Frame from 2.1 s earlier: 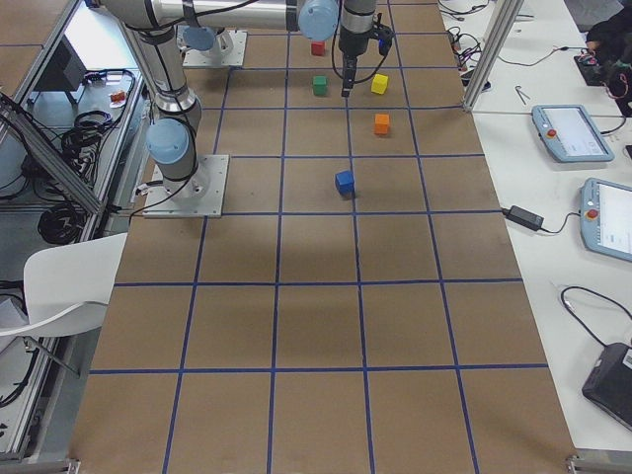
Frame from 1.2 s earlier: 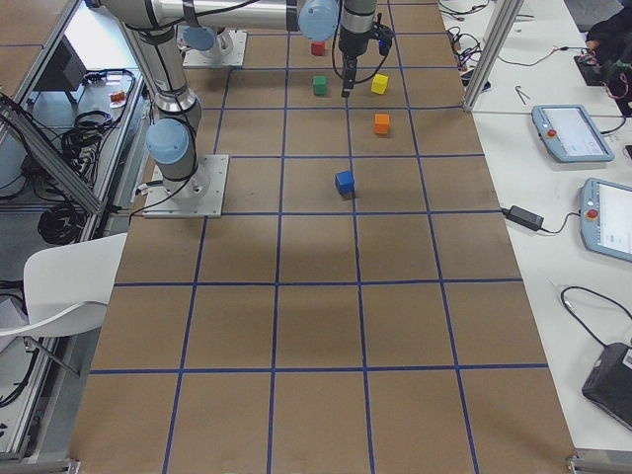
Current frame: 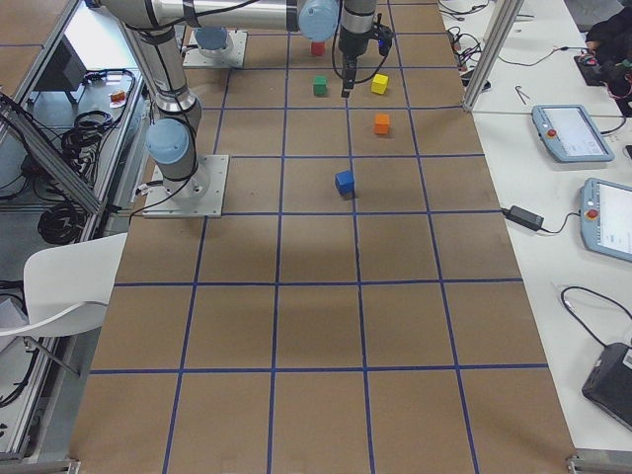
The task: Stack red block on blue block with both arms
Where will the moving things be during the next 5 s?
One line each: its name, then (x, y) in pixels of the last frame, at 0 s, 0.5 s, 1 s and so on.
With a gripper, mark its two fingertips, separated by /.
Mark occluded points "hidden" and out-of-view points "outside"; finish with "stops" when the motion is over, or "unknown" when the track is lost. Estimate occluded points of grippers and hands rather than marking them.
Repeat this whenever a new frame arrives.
red block: (318, 47) (318, 47) (318, 47) hidden hidden hidden (349, 96) (351, 99) stops
left gripper: (319, 39)/(319, 31) (319, 44)/(319, 36) (318, 49)/(318, 42) (319, 43)/(319, 37) (324, 36)/(324, 29) (338, 71)/(338, 64) (349, 93)/(349, 86) (351, 72)/(351, 63) (352, 57)/(352, 47) outside outside

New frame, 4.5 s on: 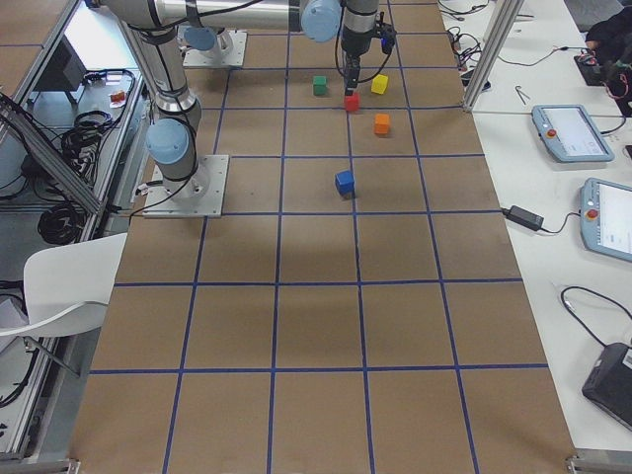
red block: (352, 101) (352, 101) (352, 101) (352, 101) (352, 101) (352, 101) (353, 97) (356, 93) (356, 96) (351, 117) (347, 137)
right gripper: (349, 95)/(353, 84) (356, 93)/(357, 82) (364, 91)/(362, 80) (364, 95)/(361, 84) (360, 100)/(358, 89) (357, 105)/(354, 94) (358, 102)/(355, 92) (360, 97)/(358, 88) (360, 100)/(358, 92) (357, 121)/(354, 112) (354, 141)/(351, 132)

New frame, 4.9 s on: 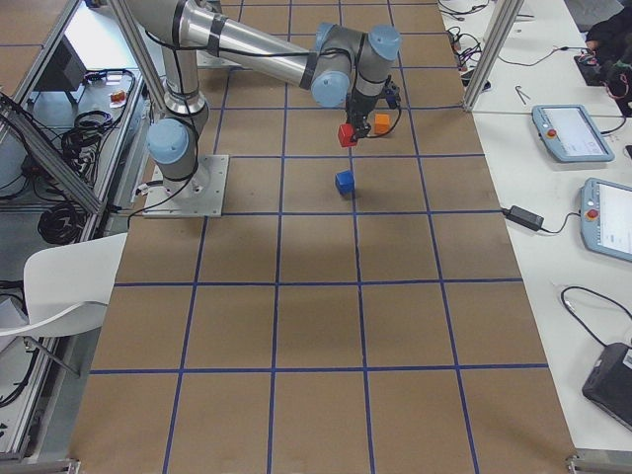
red block: (347, 135) (349, 149) (351, 162) (350, 170) stops
right gripper: (354, 139)/(351, 130) (355, 153)/(352, 144) (357, 166)/(353, 157) (356, 175)/(352, 165) (354, 177)/(350, 166) (355, 178)/(350, 165) (356, 178)/(350, 164) (355, 168)/(349, 153) (350, 140)/(349, 127) (346, 112)/(349, 100) (343, 100)/(347, 89)

